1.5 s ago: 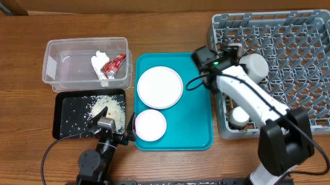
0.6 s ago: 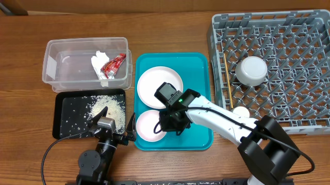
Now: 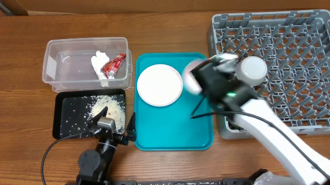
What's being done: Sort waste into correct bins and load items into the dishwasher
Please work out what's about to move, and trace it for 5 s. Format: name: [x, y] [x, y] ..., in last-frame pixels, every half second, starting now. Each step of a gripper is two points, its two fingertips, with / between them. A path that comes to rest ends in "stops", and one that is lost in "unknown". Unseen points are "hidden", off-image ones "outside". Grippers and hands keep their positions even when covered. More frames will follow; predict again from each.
small pink bowl: [196, 77] [234, 72] [271, 67] [308, 62] [291, 65] [282, 68] stops
pale pink plate: [160, 85] [160, 85] [160, 85] [160, 85] [160, 85] [160, 85] [160, 85] [163, 82] [197, 61] [262, 24] [254, 29]
robot's right gripper: [228, 77]/[228, 77] [318, 72]/[318, 72] [326, 70]/[326, 70] [313, 71]/[313, 71] [294, 68]/[299, 69] [242, 62]/[254, 62] [174, 87]/[185, 86] [181, 96]/[181, 96] [231, 57]/[231, 57] [286, 42]/[286, 42] [266, 41]/[274, 43]

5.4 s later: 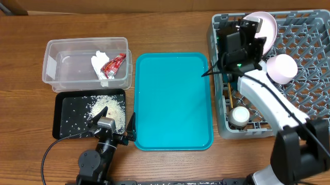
pale pink plate: [259, 34] [257, 39] [259, 39] [260, 39] [256, 40] [254, 39] [258, 28] [259, 24] [258, 29] [257, 32] [257, 32]
robot's right gripper: [254, 38]/[264, 41] [289, 43]/[289, 43] [282, 47]/[293, 55] [267, 57]/[274, 66] [265, 56]/[268, 60] [270, 56]/[270, 56] [288, 32]/[288, 32] [279, 34]/[280, 34] [267, 29]/[278, 30] [247, 34]/[262, 33] [186, 85]/[215, 71]

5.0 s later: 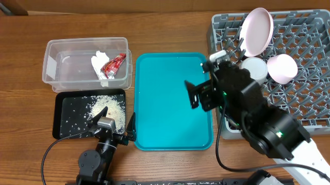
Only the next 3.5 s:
robot's right gripper: [186, 85]/[215, 71] [200, 89]/[231, 76] [232, 92]/[261, 84] [222, 113]/[247, 103] [224, 111]/[249, 102] stops

